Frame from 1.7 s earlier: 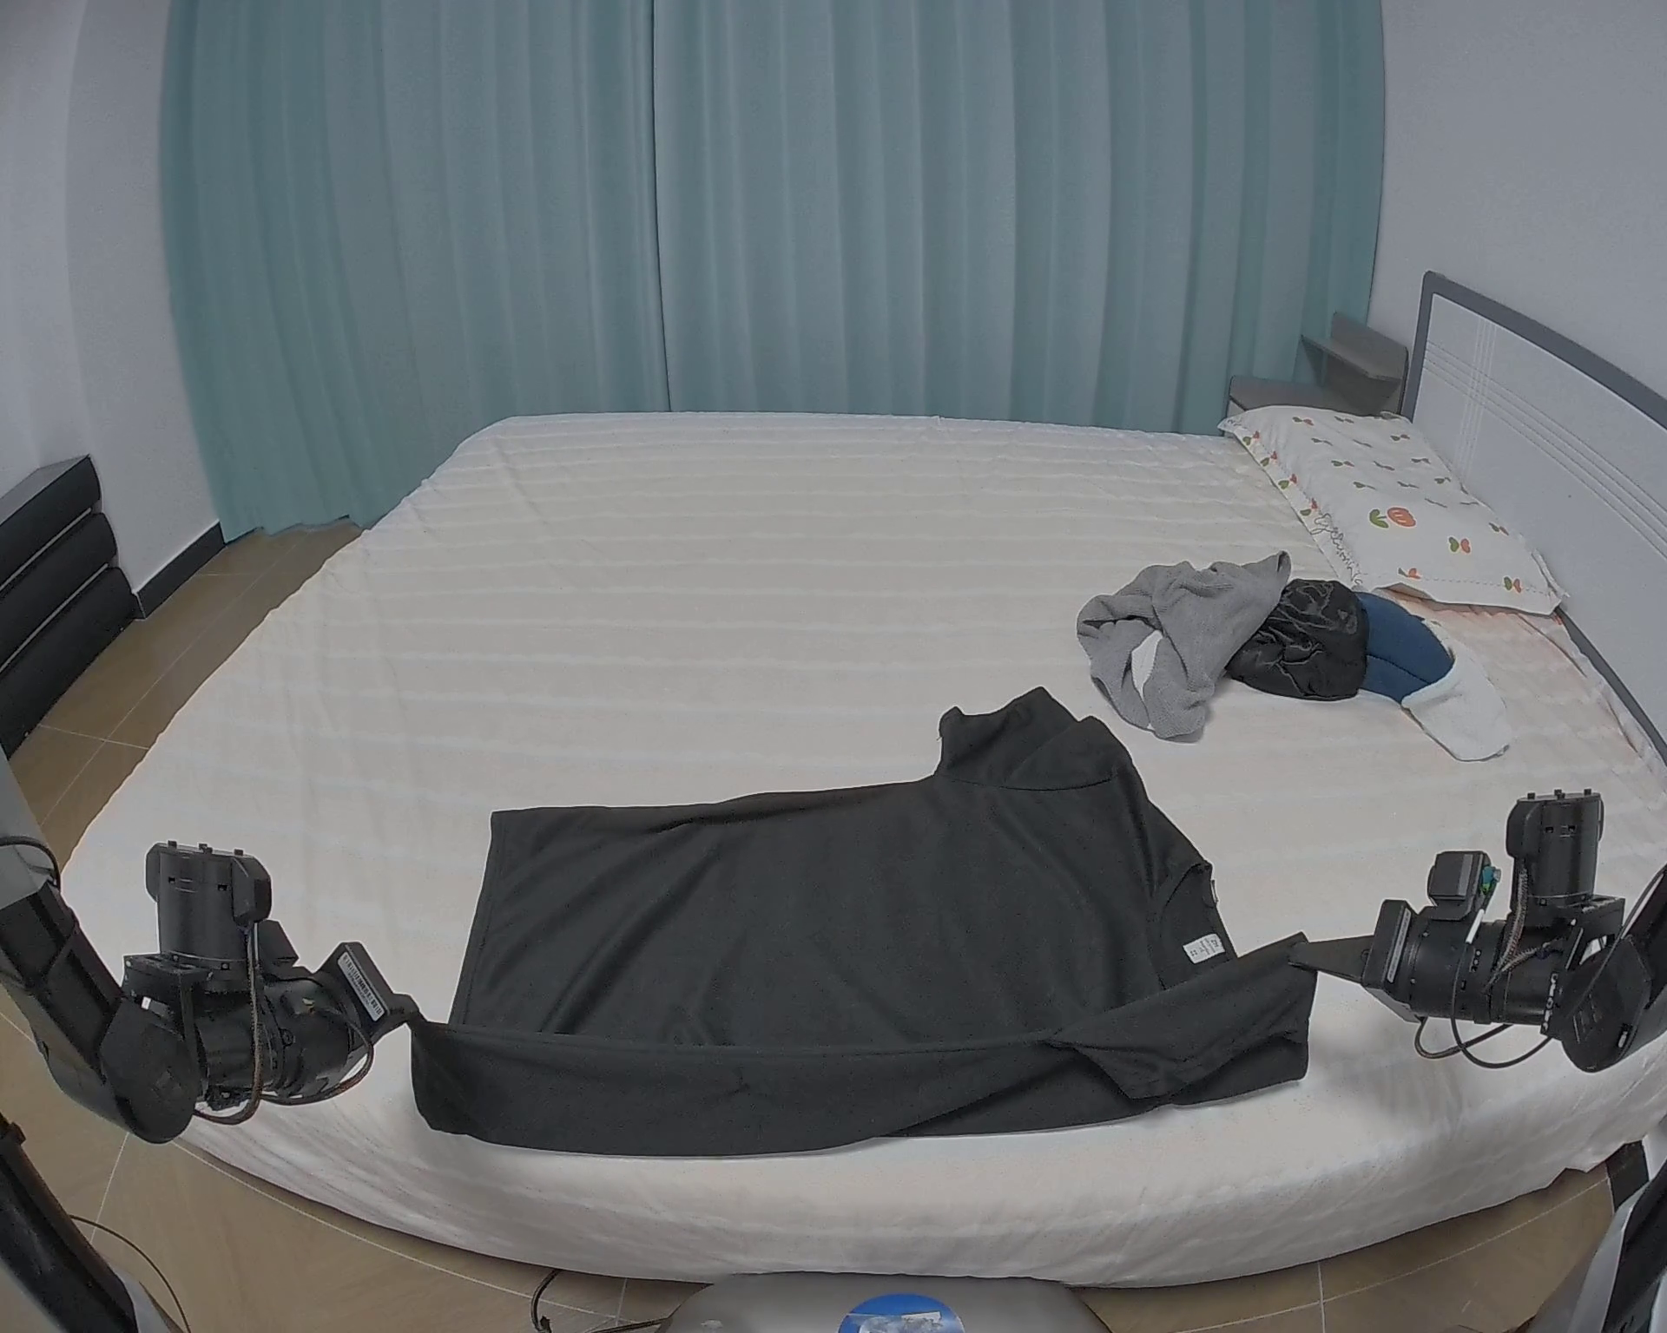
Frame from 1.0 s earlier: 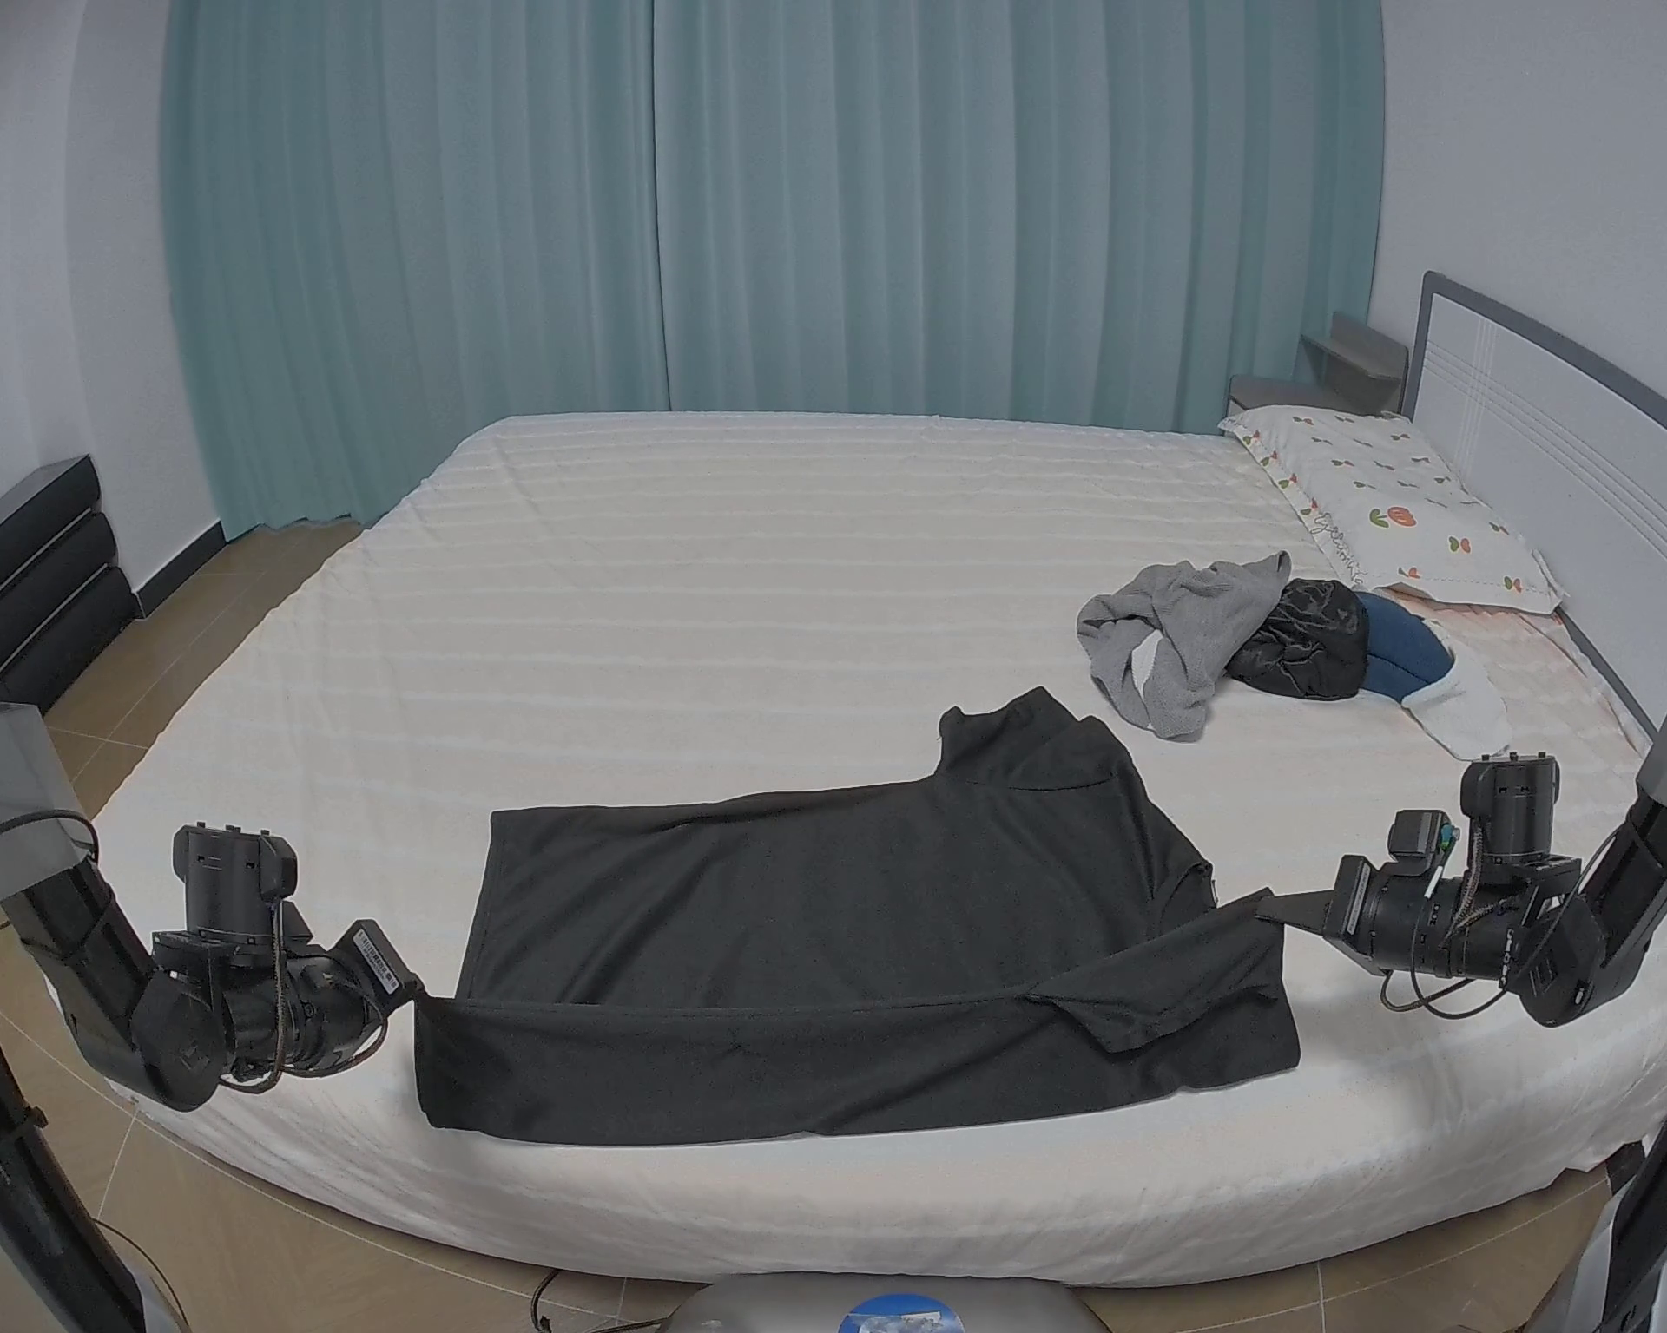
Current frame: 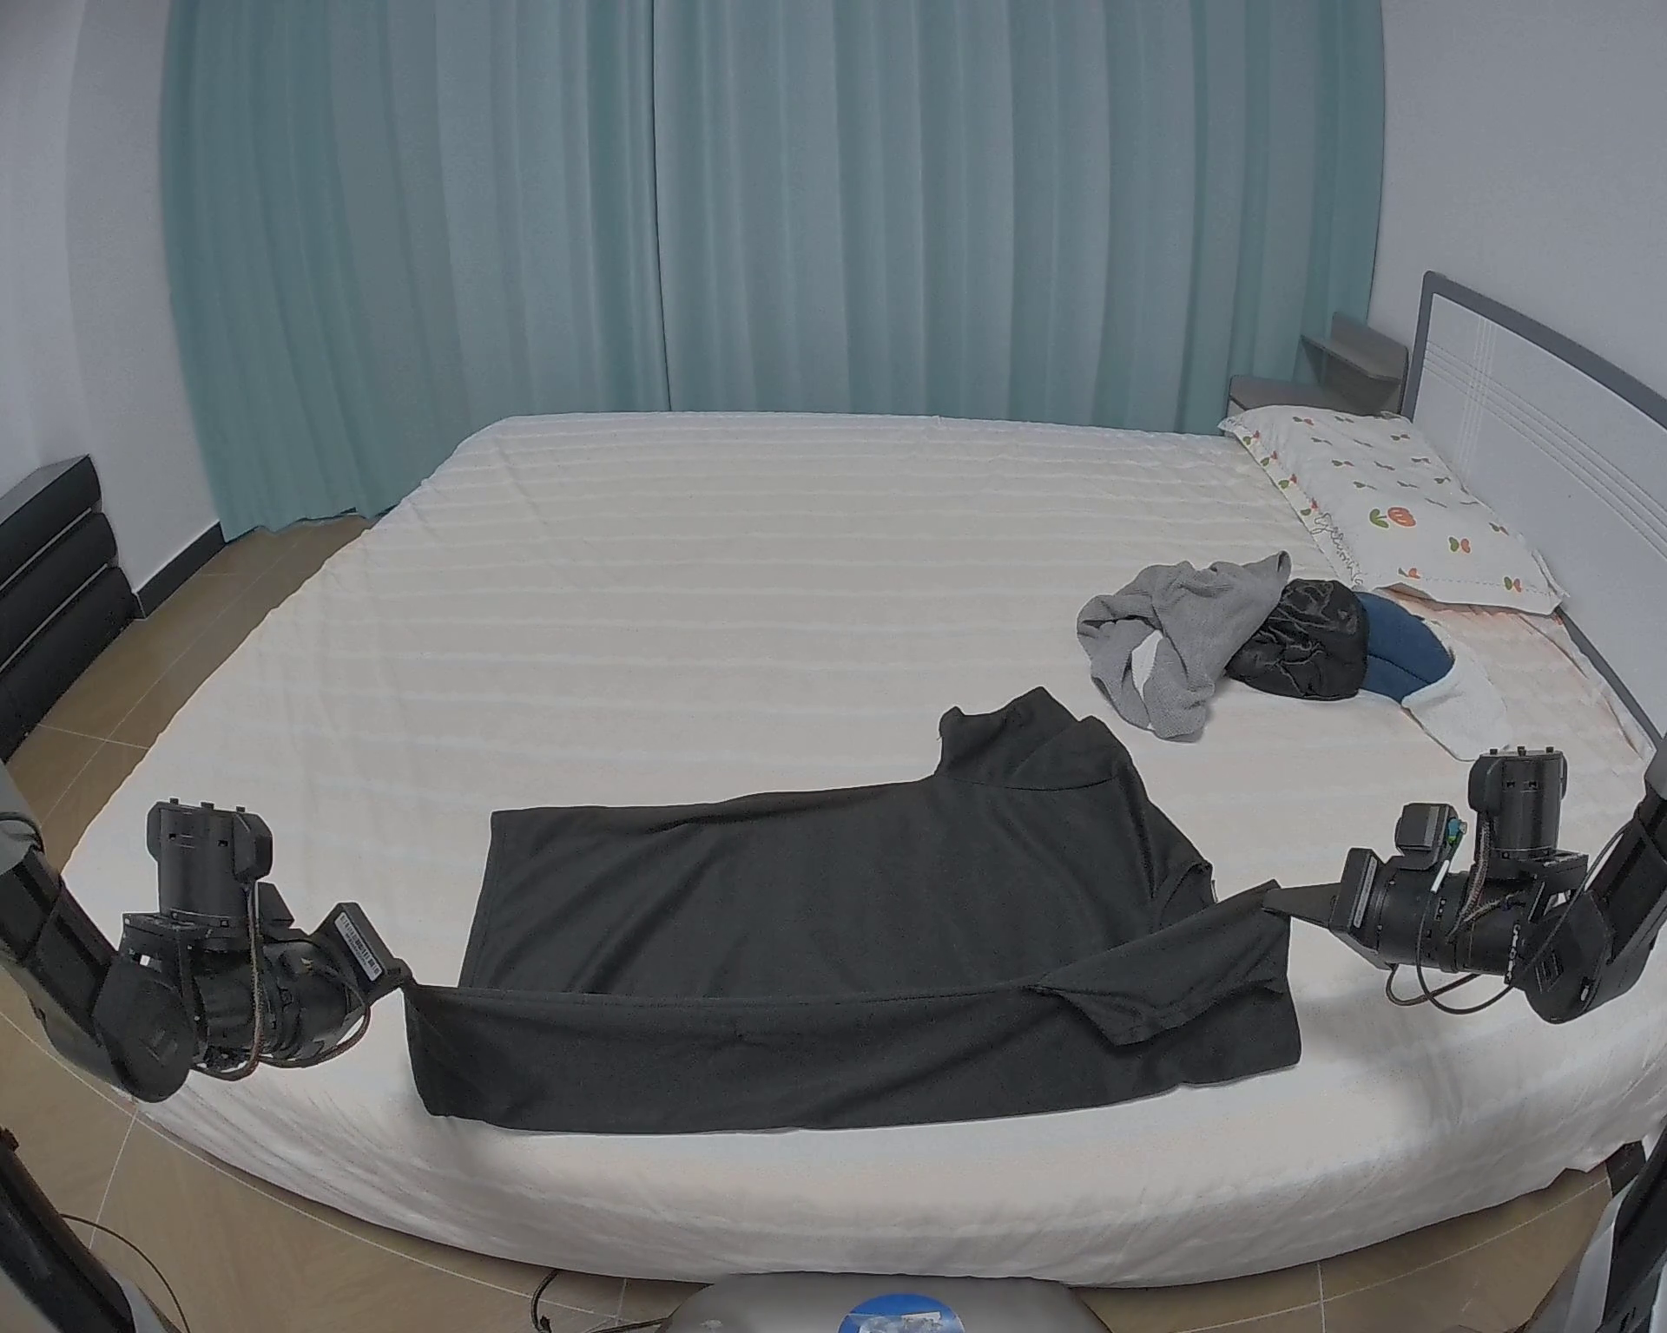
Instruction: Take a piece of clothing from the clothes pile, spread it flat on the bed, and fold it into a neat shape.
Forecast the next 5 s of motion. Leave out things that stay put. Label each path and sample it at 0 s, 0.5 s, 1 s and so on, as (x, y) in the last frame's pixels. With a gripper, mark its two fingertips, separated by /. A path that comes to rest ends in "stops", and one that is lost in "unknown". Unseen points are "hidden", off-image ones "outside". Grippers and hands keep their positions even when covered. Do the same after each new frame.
robot's left gripper: (400, 978)/(405, 973) (442, 960)/(446, 955) (439, 952)/(444, 947) (434, 944)/(438, 940) (441, 979)/(471, 949) (422, 1013)/(490, 935) (409, 1019)/(470, 937) stops
robot's right gripper: (1274, 889)/(1277, 891) (1238, 873)/(1241, 875) (1214, 887)/(1218, 889) (1208, 880)/(1211, 882) (1188, 879)/(1203, 889) (1177, 857)/(1231, 924) (1123, 907)/(1178, 991) (1100, 917)/(1157, 1000) (1128, 954)/(1135, 964) (1146, 979)/(1150, 984) (1162, 908)/(1218, 991)

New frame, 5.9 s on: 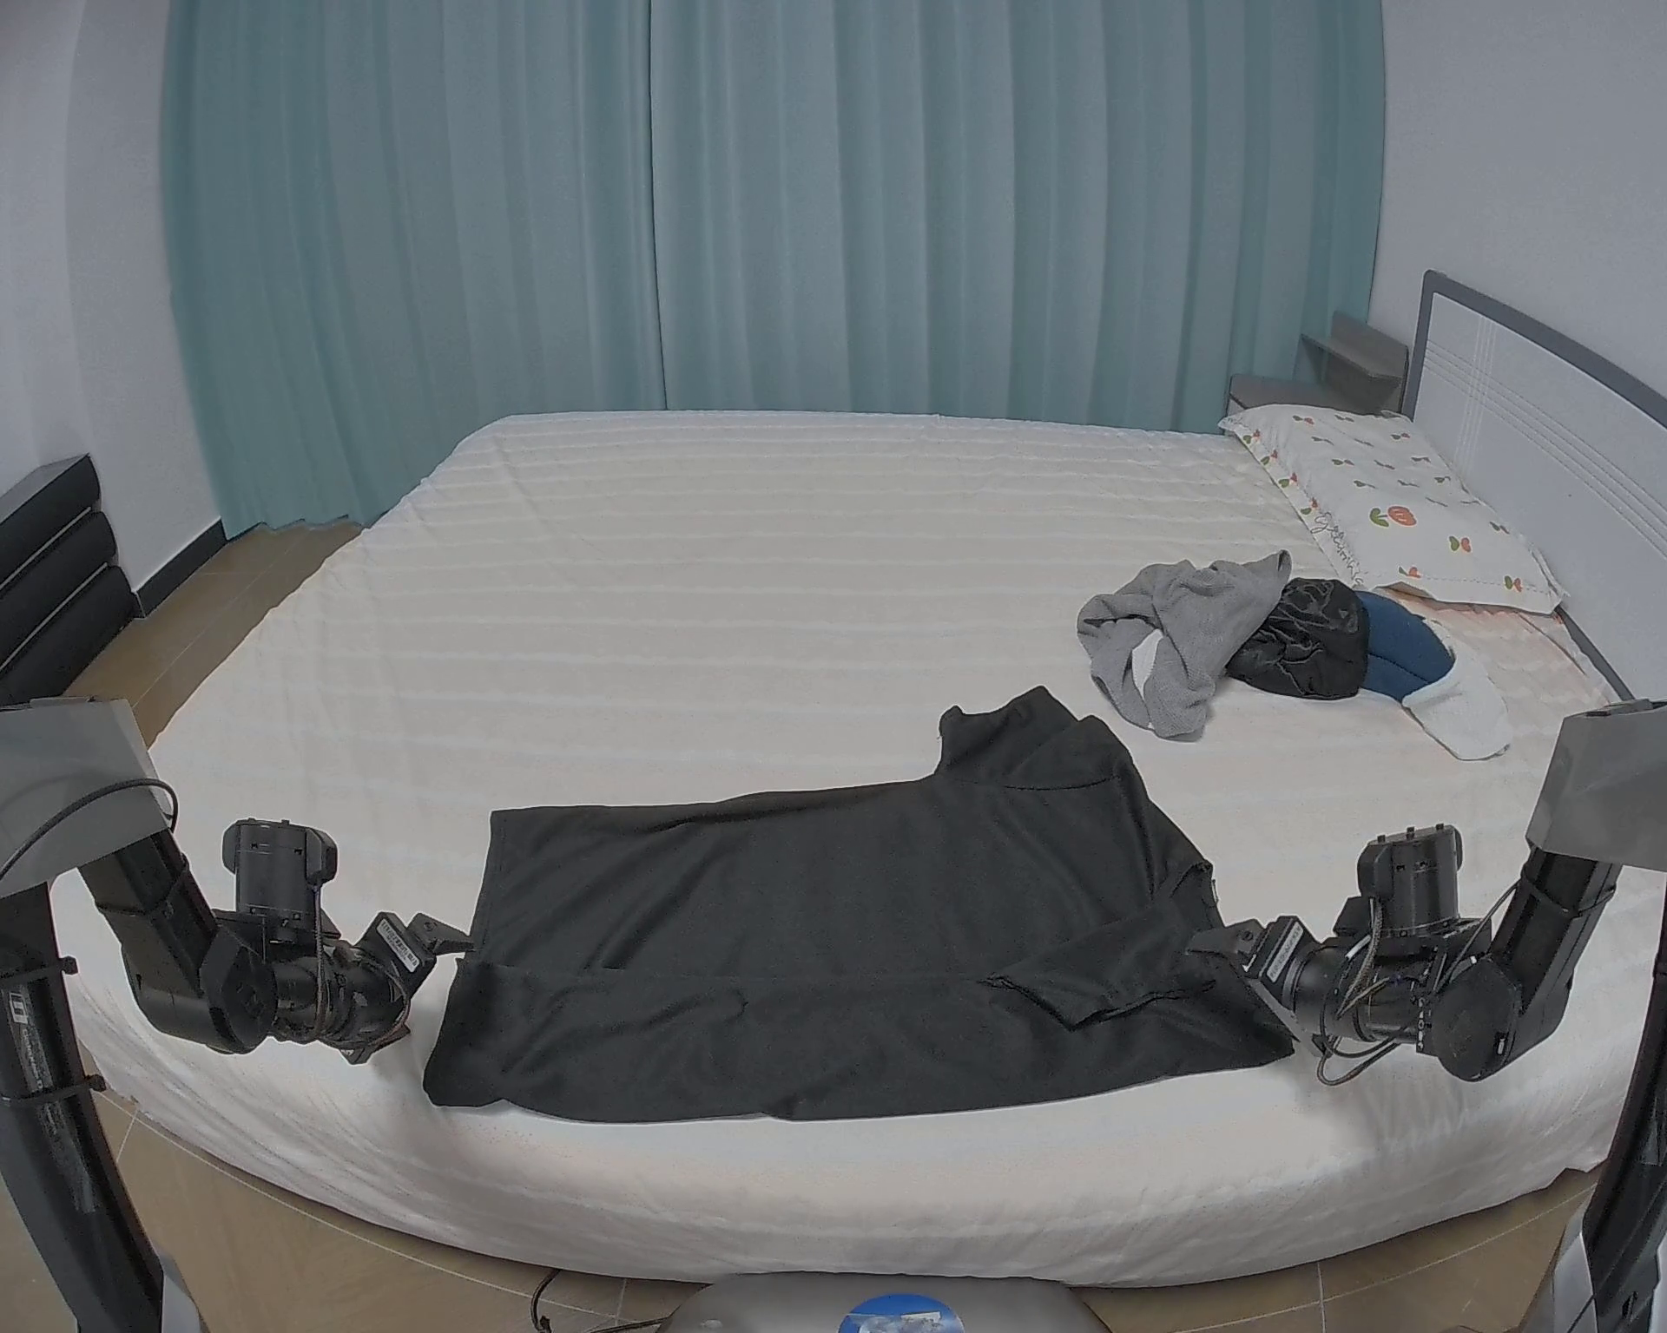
robot's right gripper: (1196, 937)/(1259, 1005) (1166, 892)/(1225, 966) (1154, 908)/(1214, 979) (1153, 912)/(1213, 981) (1188, 949)/(1191, 953) (1193, 947)/(1207, 963) (1126, 899)/(1185, 983) (1074, 922)/(1137, 1003) (1064, 911)/(1125, 993) (1097, 962)/(1101, 966) (1107, 969)/(1120, 985)

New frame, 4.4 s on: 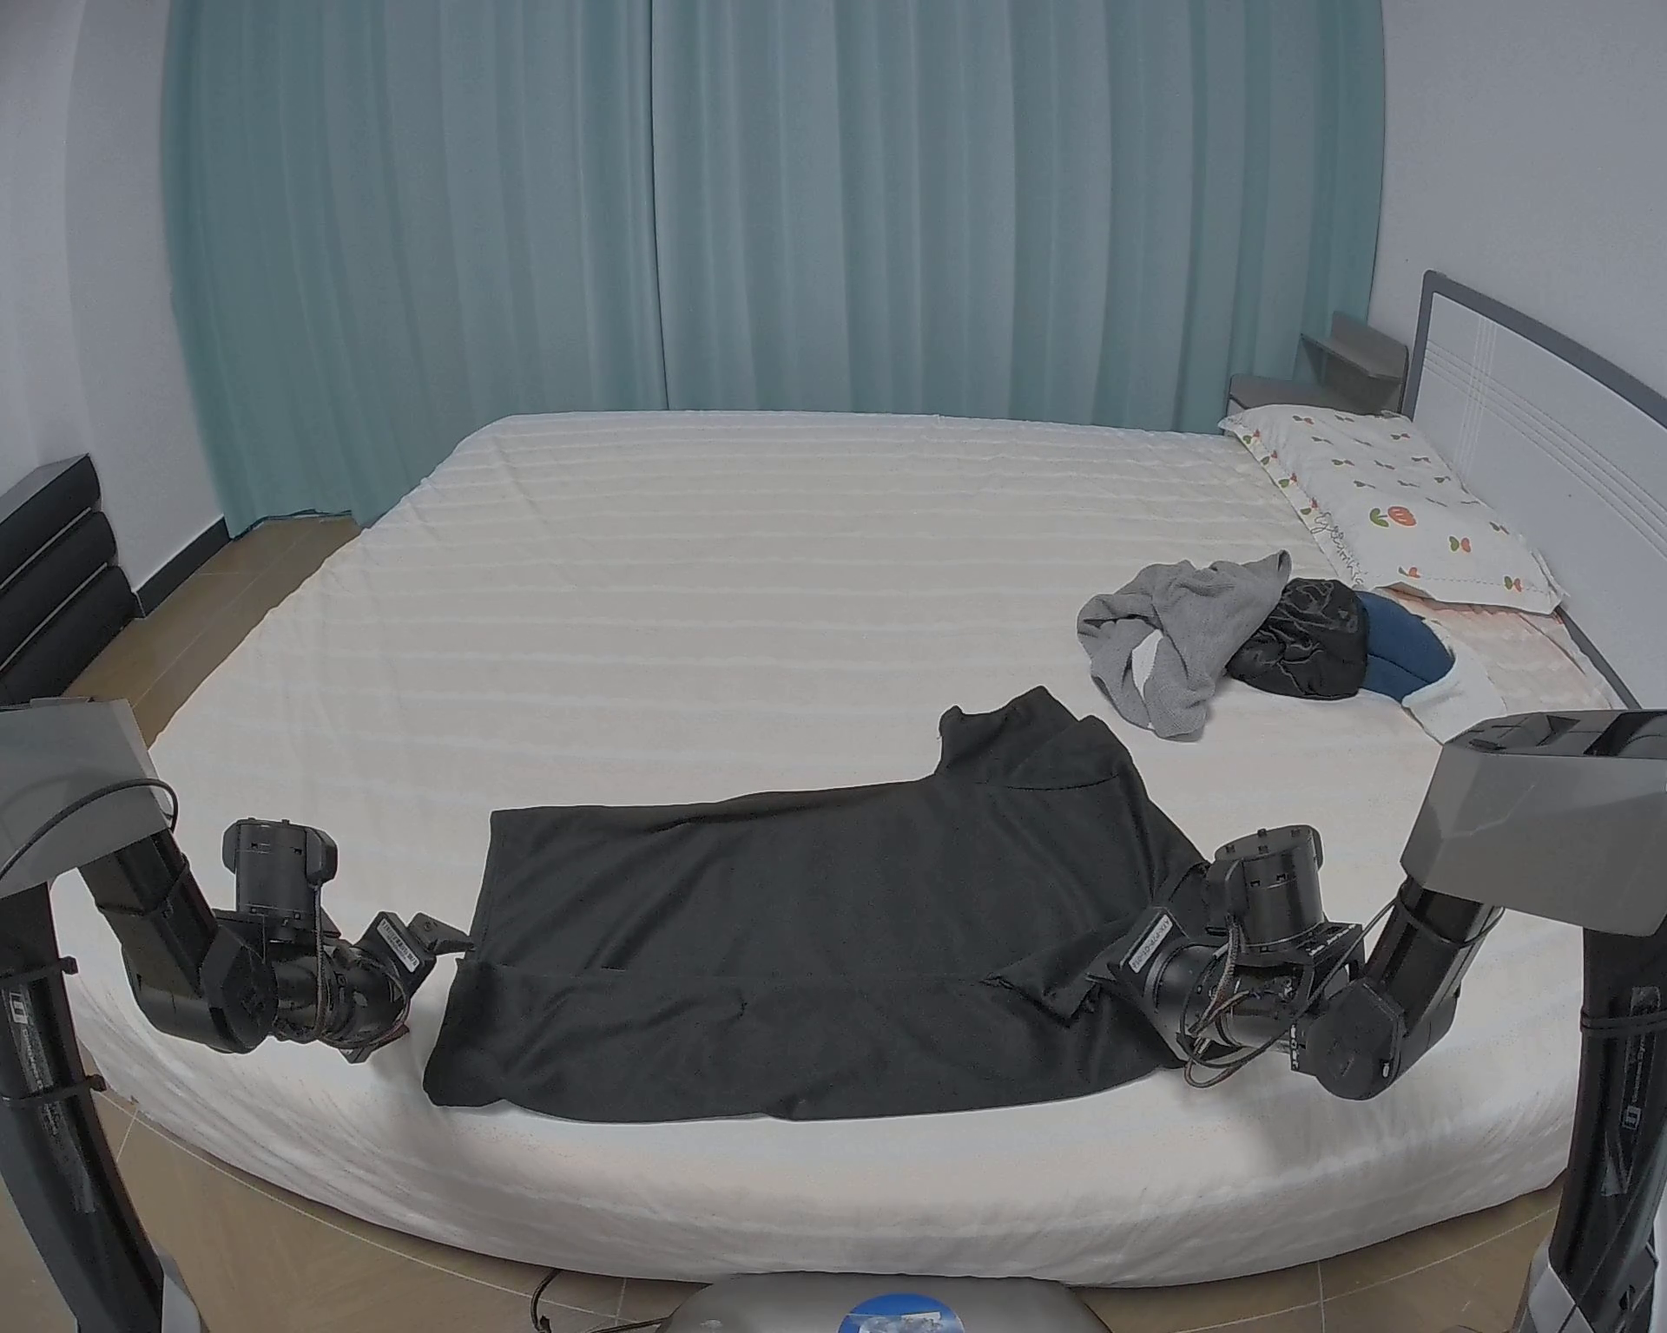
robot's left gripper: (405, 1026)/(467, 945) (405, 1026)/(467, 946) (405, 1026)/(467, 945) (450, 1010)/(518, 922) (505, 1027)/(579, 937) (504, 1032)/(577, 943) (492, 1028)/(563, 938) (495, 1032)/(567, 942) (499, 1047)/(573, 960) stops
robot's right gripper: (1097, 959)/(1101, 963) (1109, 971)/(1113, 976) (1113, 922)/(1178, 1001) (1182, 886)/(1238, 964) (1149, 899)/(1206, 968) (1149, 915)/(1196, 972) (1182, 950)/(1185, 954) (1213, 962)/(1216, 966) (1226, 965)/(1229, 969) (1225, 948)/(1228, 952) (1245, 1002)/(1249, 1004)

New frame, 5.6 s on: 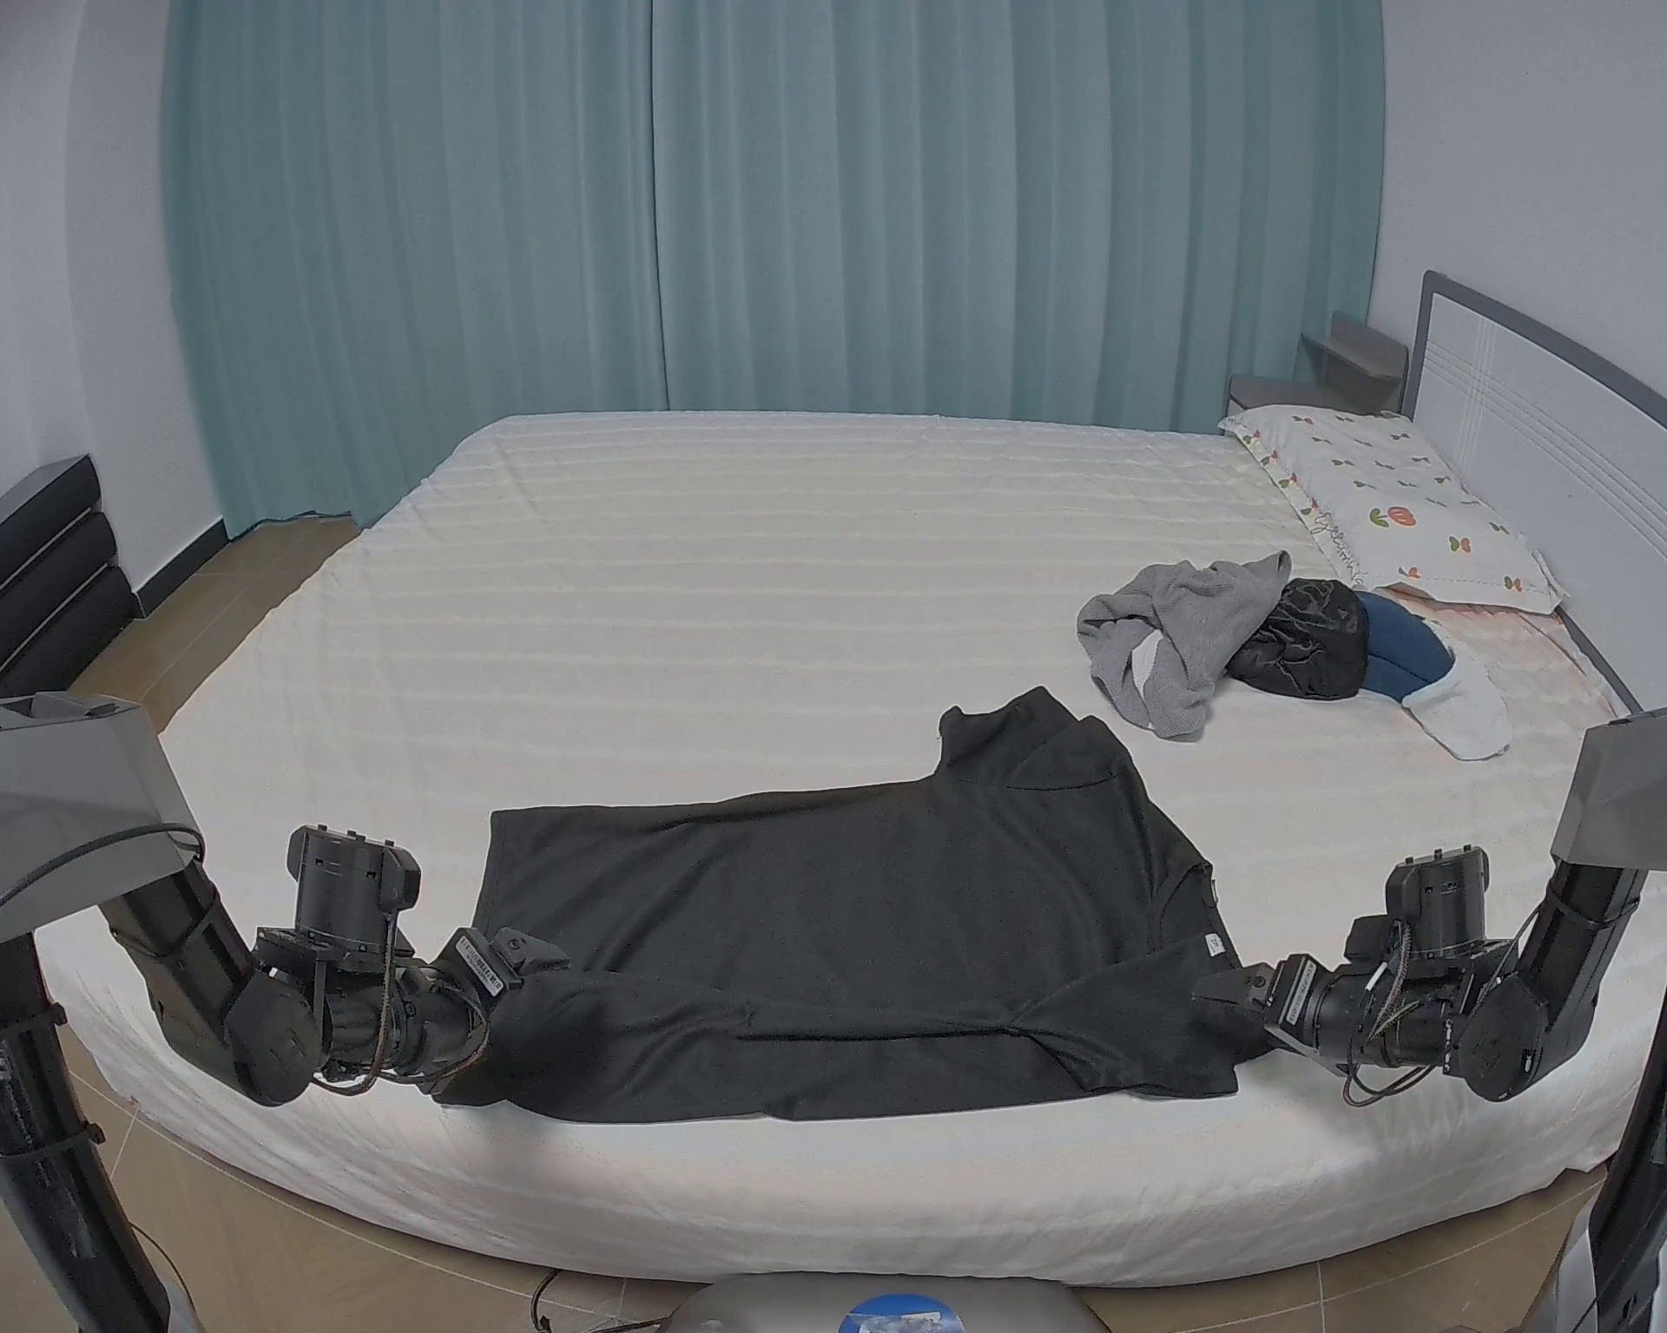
robot's left gripper: (490, 1049)/(561, 962) (462, 1032)/(529, 944) (439, 989)/(502, 904) (473, 969)/(507, 934) (461, 965)/(465, 961) (456, 965)/(460, 962) (456, 967)/(461, 963) (458, 975)/(462, 972) (456, 984)/(471, 971) (421, 1001)/(493, 927) (415, 985)/(484, 907)
robot's right gripper: (1204, 978)/(1275, 1027) (1214, 931)/(1275, 995) (1218, 912)/(1277, 979) (1216, 905)/(1275, 972) (1199, 866)/(1262, 927) (1175, 887)/(1235, 942) (1158, 903)/(1218, 944) (1200, 928)/(1203, 930) (1204, 926)/(1216, 934) (1203, 863)/(1254, 920) (1206, 857)/(1258, 915)

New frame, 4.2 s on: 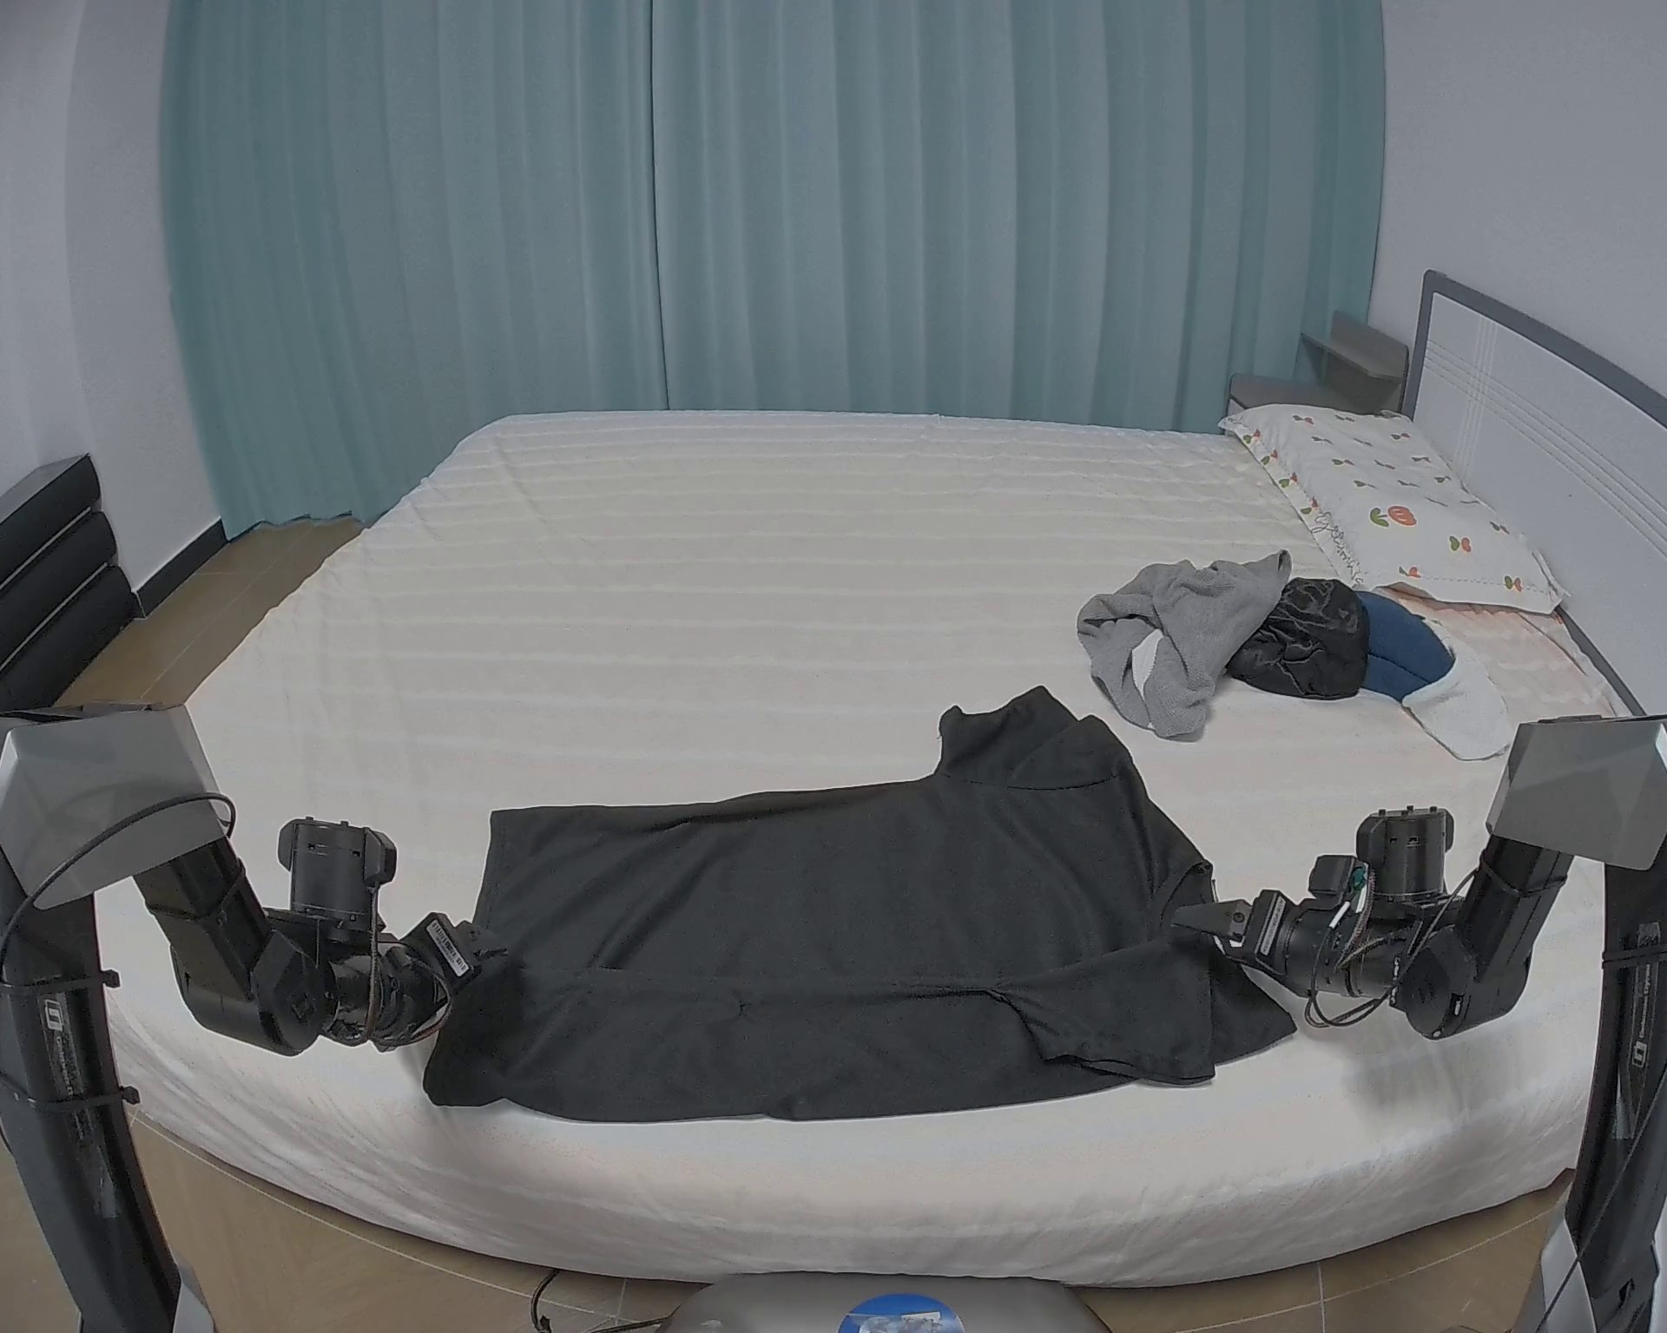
robot's left gripper: (431, 1009)/(499, 949) (418, 992)/(488, 915) (415, 980)/(484, 903) (431, 884)/(493, 803) (466, 852)/(529, 786) (491, 856)/(522, 824) (503, 843)/(506, 840) (498, 838)/(502, 834) (495, 843)/(498, 839) (490, 840)/(493, 836) (474, 816)/(477, 812)
robot's right gripper: (1183, 906)/(1236, 942) (1207, 855)/(1258, 913) (1205, 857)/(1257, 915) (1203, 859)/(1254, 917) (1188, 871)/(1241, 927) (1185, 862)/(1239, 918) (1171, 834)/(1228, 890) (1137, 765)/(1202, 812) (1091, 736)/(1159, 776) (1130, 754)/(1134, 757) (1151, 720)/(1155, 723)

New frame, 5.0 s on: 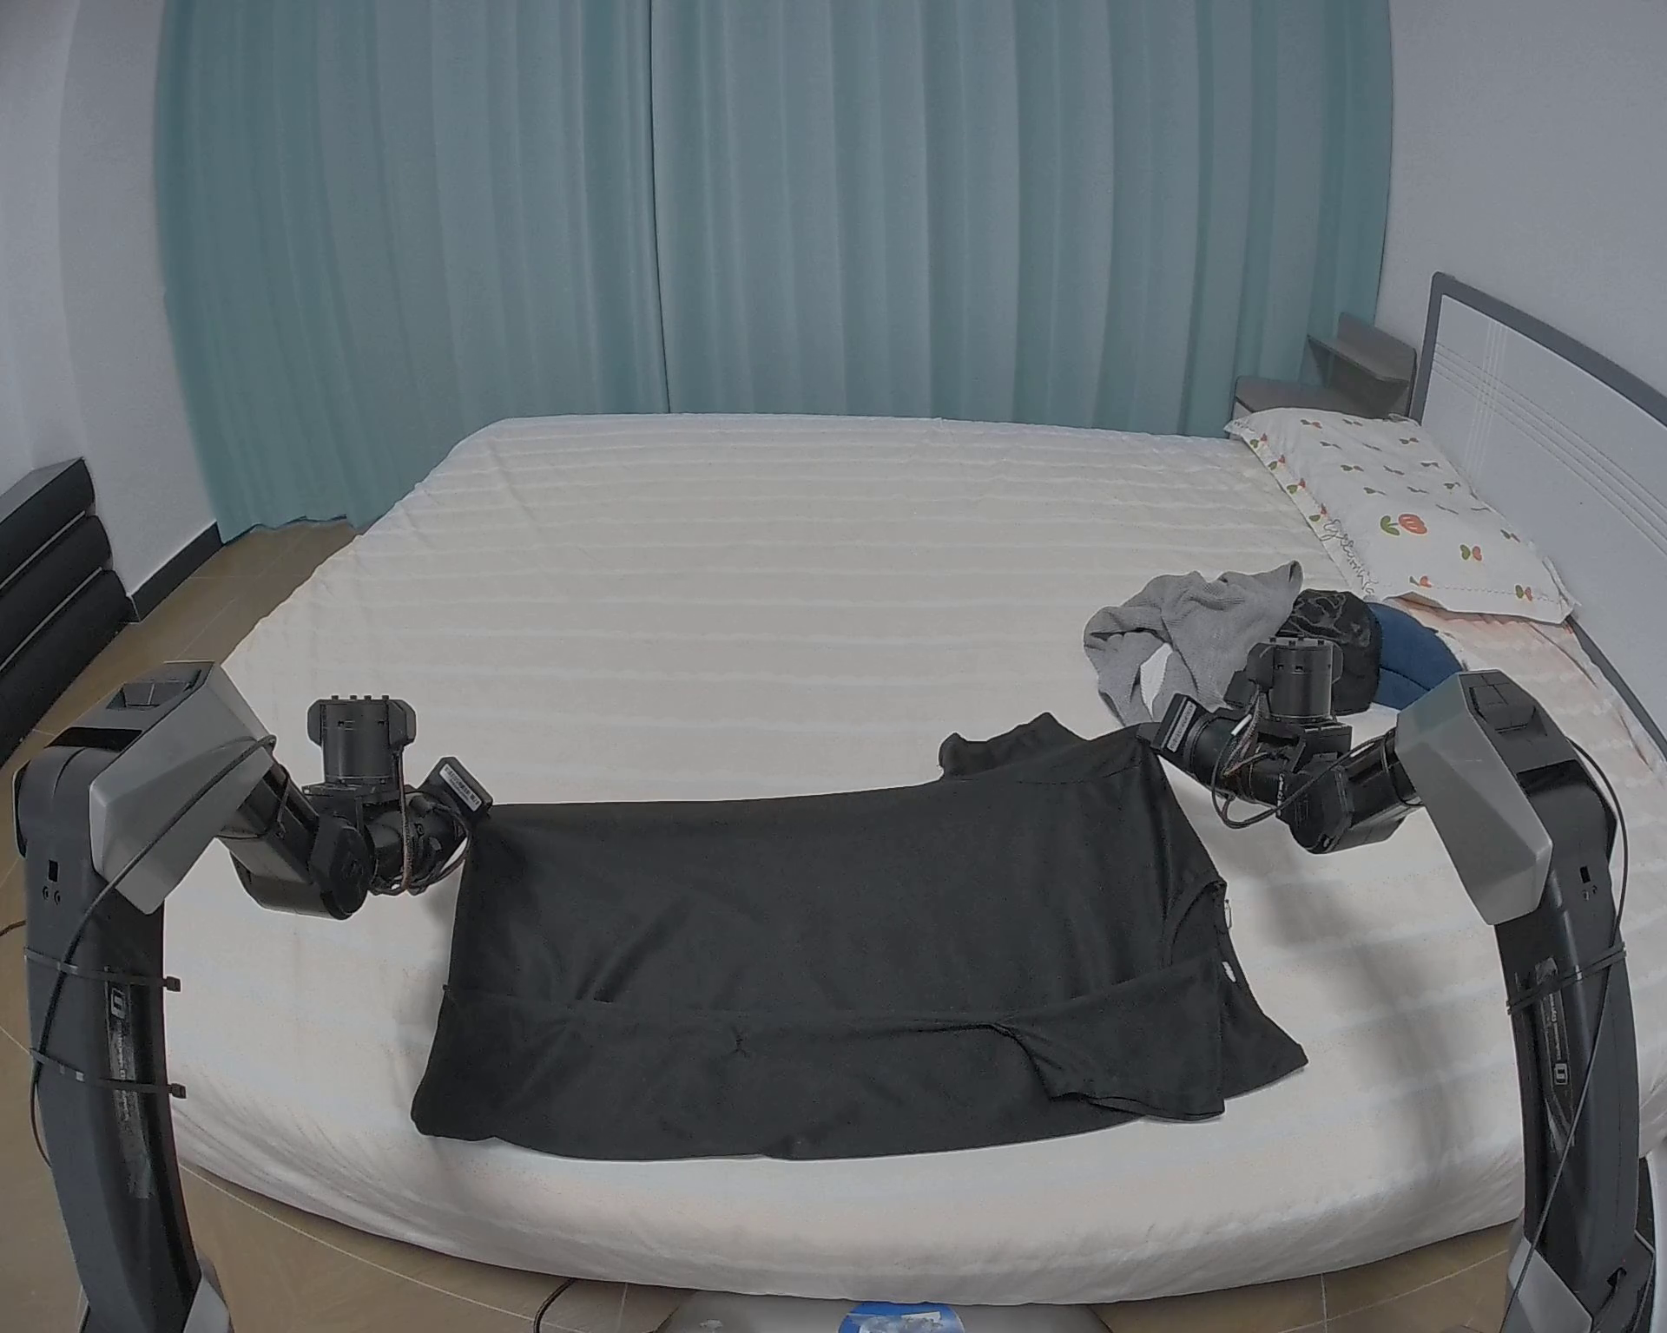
black T-shirt: (867, 955) (866, 955) (865, 961) (867, 985) (867, 1003) stops
robot's left gripper: (474, 816)/(477, 812) (467, 809)/(471, 804) (465, 818)/(469, 814) (452, 858)/(456, 854) (440, 935)/(444, 932) (444, 985)/(449, 981) (405, 998)/(480, 934) (426, 926)/(494, 855) (464, 934)/(502, 897) (455, 904)/(458, 900) (448, 904)/(451, 899)
robot's right gripper: (1151, 720)/(1155, 723) (1178, 722)/(1181, 725) (1189, 746)/(1192, 749) (1205, 812)/(1208, 815) (1224, 894)/(1228, 896) (1228, 938)/(1231, 940) (1208, 860)/(1265, 909) (1196, 829)/(1247, 890) (1187, 836)/(1236, 899) (1180, 848)/(1223, 904) (1208, 866)/(1211, 870)

